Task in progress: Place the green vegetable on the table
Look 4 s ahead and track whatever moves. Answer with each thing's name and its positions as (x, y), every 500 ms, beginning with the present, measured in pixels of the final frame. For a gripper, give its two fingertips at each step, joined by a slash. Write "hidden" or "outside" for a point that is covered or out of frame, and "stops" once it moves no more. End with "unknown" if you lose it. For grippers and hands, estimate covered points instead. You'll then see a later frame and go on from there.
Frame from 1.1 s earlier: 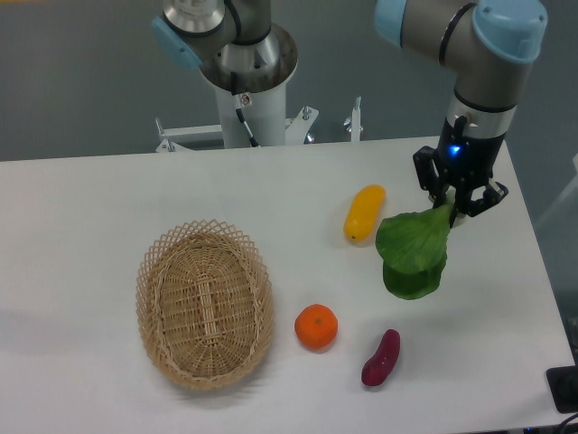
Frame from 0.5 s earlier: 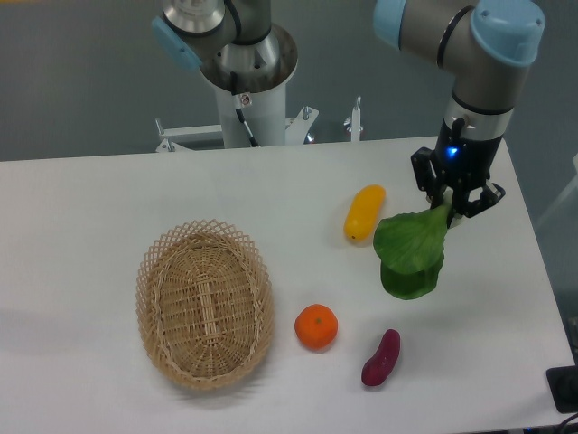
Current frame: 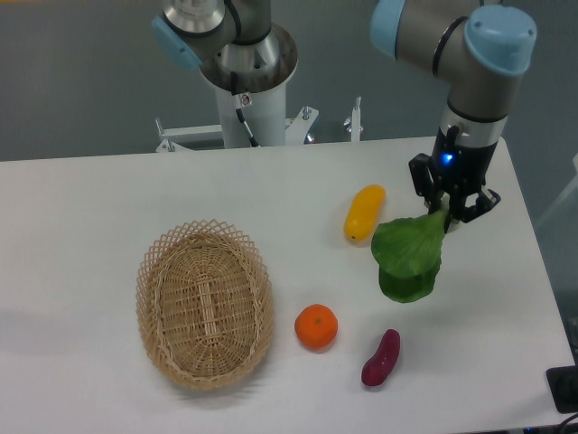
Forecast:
green leafy bok choy: (412, 253) (425, 273) (420, 255) (410, 252) stops
black two-finger gripper: (433, 215)/(450, 227) (450, 240)/(464, 252) (445, 226)/(458, 237) (432, 222)/(447, 235) (423, 225)/(447, 244) (423, 230)/(467, 259) (427, 226)/(482, 252) (453, 180)/(511, 211) (468, 153)/(522, 187)

